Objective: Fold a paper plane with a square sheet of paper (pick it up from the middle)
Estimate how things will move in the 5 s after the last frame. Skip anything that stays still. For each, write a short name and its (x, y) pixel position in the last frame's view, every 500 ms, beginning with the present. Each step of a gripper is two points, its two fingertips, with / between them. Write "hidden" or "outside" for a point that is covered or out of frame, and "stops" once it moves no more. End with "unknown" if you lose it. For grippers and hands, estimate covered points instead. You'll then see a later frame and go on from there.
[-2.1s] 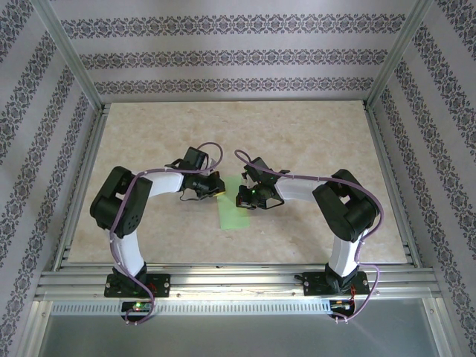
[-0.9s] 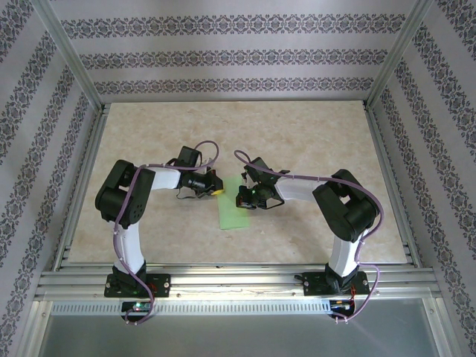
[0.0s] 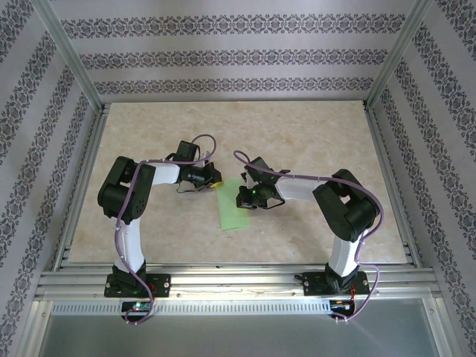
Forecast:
robot's left gripper: (222, 181)/(222, 181) (221, 180)/(221, 180) (214, 171)/(215, 171) (222, 191)/(223, 191) (218, 189)/(219, 189) (215, 182)/(216, 181) (213, 178)/(215, 177) (223, 198)/(224, 197) (220, 202)/(222, 201) (224, 210)/(226, 209) (220, 211)/(222, 211)

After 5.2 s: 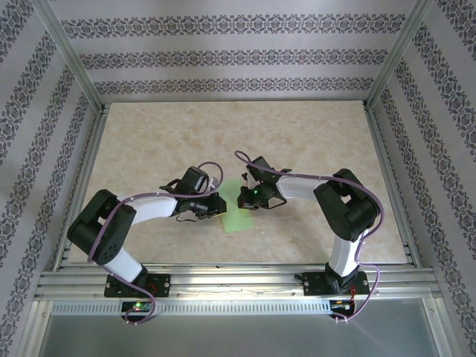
robot's left gripper: (225, 211)/(227, 211) (228, 225)/(230, 224) (230, 227)/(232, 226) (230, 233)/(232, 233) (223, 206)/(225, 205) (222, 191)/(224, 190) (222, 192)/(223, 191) (222, 192)/(223, 191) (225, 182)/(228, 180) (223, 188)/(225, 186) (223, 188)/(224, 187)
robot's right gripper: (241, 207)/(241, 207) (241, 207)/(241, 207) (241, 207)/(241, 207) (241, 207)/(241, 207) (241, 202)/(242, 202) (259, 207)/(262, 208) (251, 220)/(257, 223) (249, 223)/(255, 226) (252, 222)/(258, 225) (250, 223)/(256, 226) (249, 225)/(255, 229)

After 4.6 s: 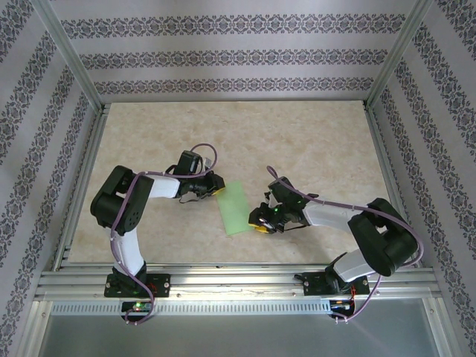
robot's right gripper: (249, 224)/(255, 227) (249, 225)/(255, 229) (248, 224)/(254, 228) (245, 220)/(251, 224) (243, 228)/(249, 233) (239, 227)/(245, 233) (239, 228)/(245, 234) (239, 229)/(244, 235) (236, 221)/(242, 227) (245, 220)/(252, 225) (253, 214)/(260, 219)

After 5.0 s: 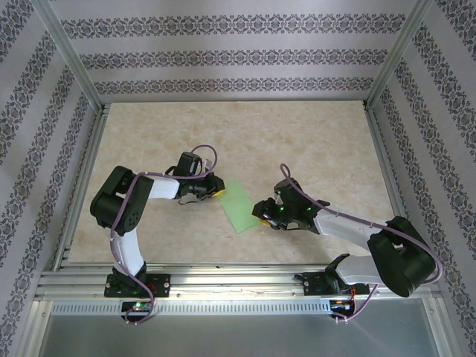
robot's left gripper: (223, 189)/(225, 188) (223, 190)/(225, 188) (223, 189)/(225, 188) (223, 190)/(225, 188) (223, 190)/(225, 189) (224, 190)/(225, 189) (224, 191)/(225, 189) (224, 191)/(227, 189) (220, 172)/(226, 169) (225, 186)/(232, 186) (238, 210)/(245, 218)
robot's right gripper: (253, 214)/(260, 219) (257, 214)/(265, 220) (257, 219)/(263, 224) (254, 216)/(260, 220) (249, 204)/(255, 210) (244, 200)/(250, 204) (245, 203)/(250, 207) (247, 205)/(247, 205) (253, 199)/(253, 199) (243, 201)/(244, 202) (242, 200)/(242, 200)

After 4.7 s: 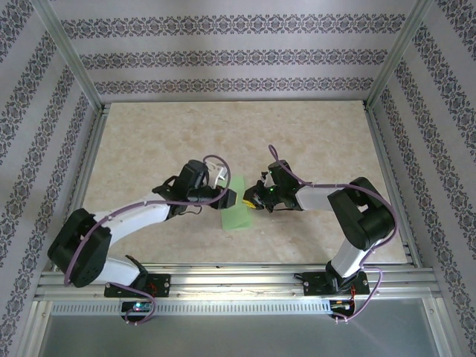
robot's left gripper: (230, 195)/(237, 197) (239, 217)/(248, 227) (241, 214)/(248, 223) (239, 217)/(243, 223) (242, 220)/(242, 220) (237, 214)/(237, 214) (240, 215)/(240, 215) (239, 215)/(239, 215) (236, 212)/(236, 212) stops
robot's right gripper: (242, 200)/(244, 201) (242, 199)/(242, 200) (242, 199)/(242, 200) (242, 199)/(242, 200) (241, 198)/(243, 200) (254, 193)/(259, 199) (250, 213)/(250, 213) (250, 224)/(250, 224) (256, 223)/(256, 223) (252, 220)/(252, 220) (248, 221)/(248, 221)

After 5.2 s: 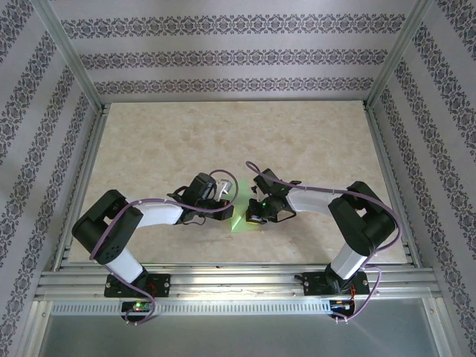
robot's right gripper: (248, 221)/(248, 221) (248, 221)/(248, 221) (248, 221)/(248, 221) (248, 221)/(248, 221) (248, 221)/(248, 221) (248, 221)/(248, 221) (248, 221)/(248, 221) (248, 221)/(248, 221) (248, 221)/(248, 221) (248, 221)/(249, 221) (238, 209)/(238, 209)

